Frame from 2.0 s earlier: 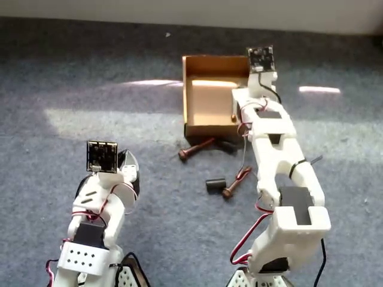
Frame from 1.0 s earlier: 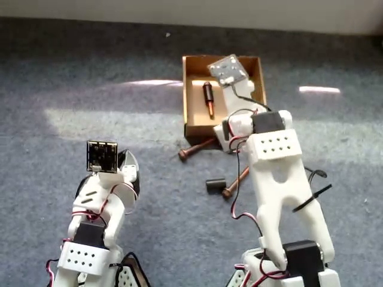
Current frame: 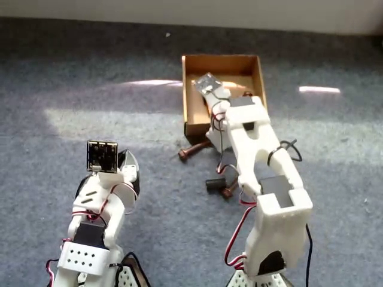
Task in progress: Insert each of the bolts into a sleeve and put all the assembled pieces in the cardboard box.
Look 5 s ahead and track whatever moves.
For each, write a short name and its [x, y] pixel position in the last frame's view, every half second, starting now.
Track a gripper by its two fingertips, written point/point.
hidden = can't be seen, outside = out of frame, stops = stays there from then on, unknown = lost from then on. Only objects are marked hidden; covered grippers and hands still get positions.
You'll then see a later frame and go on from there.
black sleeve: hidden hidden [219, 146] hidden hidden hidden hidden [238, 167] [252, 163] [257, 159] [257, 156]
left gripper: [126, 150]/[129, 150] [126, 150]/[129, 150] [126, 150]/[129, 150] [126, 150]/[129, 150] [126, 150]/[129, 150] [126, 150]/[129, 150] [120, 149]/[123, 149] [103, 153]/[106, 153] [116, 152]/[120, 153] [140, 150]/[146, 151] [165, 147]/[173, 149]
right gripper: [218, 148]/[234, 138] [218, 148]/[233, 138] [220, 148]/[233, 138] [223, 152]/[233, 140] [223, 157]/[232, 146] [226, 166]/[234, 155] [233, 172]/[242, 162] [237, 171]/[249, 165] [247, 166]/[261, 166] [249, 162]/[264, 163] [250, 159]/[264, 160]

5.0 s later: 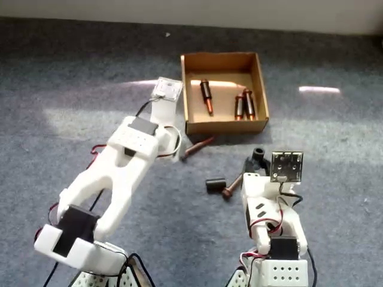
copper bolt: [196, 148] [196, 147] [189, 145] [171, 150] [160, 146] [160, 146] [165, 145] [169, 143] [174, 142] [167, 144] [159, 147]
left gripper: [165, 147]/[173, 149] [171, 152]/[182, 154] [166, 150]/[177, 151] [153, 145]/[165, 146] [121, 142]/[133, 141] [138, 142]/[151, 139] [144, 142]/[159, 138] [151, 143]/[168, 137] [157, 143]/[177, 135] [154, 141]/[169, 136] [150, 140]/[162, 136]
right gripper: [250, 159]/[264, 160] [247, 159]/[262, 160] [247, 159]/[262, 160] [247, 159]/[262, 160] [247, 159]/[262, 160] [247, 159]/[262, 160] [247, 159]/[262, 160] [246, 159]/[261, 160] [245, 159]/[260, 160] stops

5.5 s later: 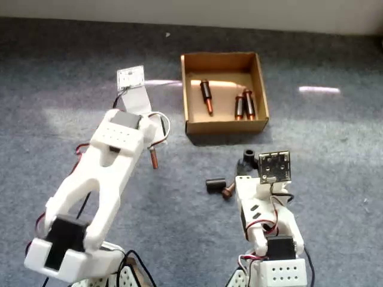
black sleeve: [248, 157] [231, 161] [215, 163] [201, 163] [193, 163] [193, 163] [193, 164] [198, 163] [215, 157] [231, 147] [236, 127]
copper bolt: [152, 149] [146, 139] [147, 131] [157, 129] [167, 132] [177, 145] [188, 157] [199, 163] [215, 156] [230, 144] [235, 124]
left gripper: [147, 139]/[154, 137] [141, 132]/[150, 130] [141, 127]/[151, 124] [148, 123]/[159, 119] [156, 126]/[169, 122] [166, 136]/[182, 136] [175, 147]/[195, 150] [172, 148]/[193, 151] [151, 137]/[165, 138] [138, 133]/[141, 134] [133, 137]/[136, 137]
right gripper: [241, 161]/[256, 161] [224, 165]/[239, 163] [209, 167]/[223, 163] [195, 167]/[209, 161] [187, 167]/[201, 160] [187, 167]/[201, 160] [187, 167]/[201, 160] [192, 166]/[206, 158] [208, 161]/[222, 153] [224, 149]/[238, 143] [229, 130]/[243, 125]

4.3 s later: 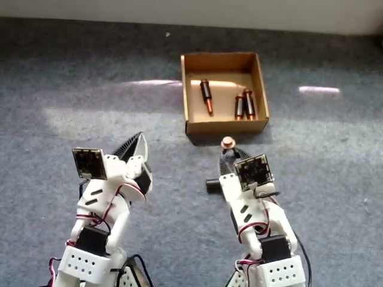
black sleeve: [229, 154] [234, 135] [238, 116] [236, 100] [235, 93] hidden [220, 110] stops
copper bolt: [229, 152] [233, 132] [237, 114] [235, 101] [234, 96] hidden [223, 112] stops
left gripper: [139, 132]/[142, 133] [135, 135]/[138, 136] [131, 138]/[134, 138] [131, 138]/[134, 138] [131, 138]/[134, 138] [131, 138]/[134, 138] [131, 138]/[134, 138] [121, 137]/[124, 137] [101, 133]/[104, 133] stops
right gripper: [221, 157]/[236, 150] [227, 137]/[241, 132] [231, 119]/[245, 115] [230, 105]/[244, 100] [230, 98]/[243, 94] [230, 100]/[248, 95] [232, 105]/[252, 100] [227, 124]/[246, 117] [212, 178]/[230, 164] [212, 196]/[224, 177] [211, 196]/[220, 177]

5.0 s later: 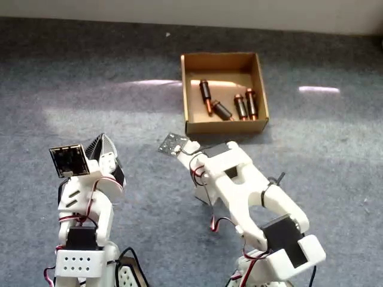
assembled bolt and sleeve: [206, 97] [201, 98] [196, 99] stops
black sleeve: hidden hidden hidden hidden [262, 158] [265, 155] [273, 154] [291, 153] [301, 152] stops
left gripper: [101, 133]/[104, 133] [101, 133]/[104, 133] [101, 133]/[104, 133] [102, 132]/[105, 132] [106, 132]/[109, 132] [140, 139]/[144, 140] [171, 144]/[175, 146] [194, 158]/[199, 161] [214, 173]/[222, 181] [221, 179]/[235, 188] [220, 178]/[233, 186]
right gripper: [211, 196]/[220, 177] [214, 183]/[224, 168] [218, 169]/[228, 159] [238, 152]/[250, 148] [252, 155]/[266, 155] [258, 154]/[272, 157] [265, 153]/[280, 157] [283, 151]/[298, 158] [293, 149]/[308, 158] stops

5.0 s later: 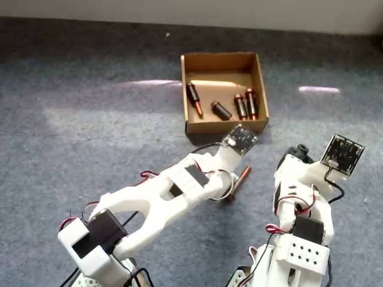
copper bolt: [238, 184] [238, 184] [235, 182] [232, 181] [212, 171] hidden hidden [156, 139] [159, 146] stops
left gripper: [220, 178]/[233, 186] [226, 176]/[239, 183] [226, 177]/[237, 183] [226, 177]/[236, 184] [208, 167]/[216, 172] [184, 154]/[192, 157] [162, 142]/[170, 143] [148, 135]/[163, 136] [146, 135]/[171, 136] [146, 137]/[169, 138] [147, 139]/[167, 140]

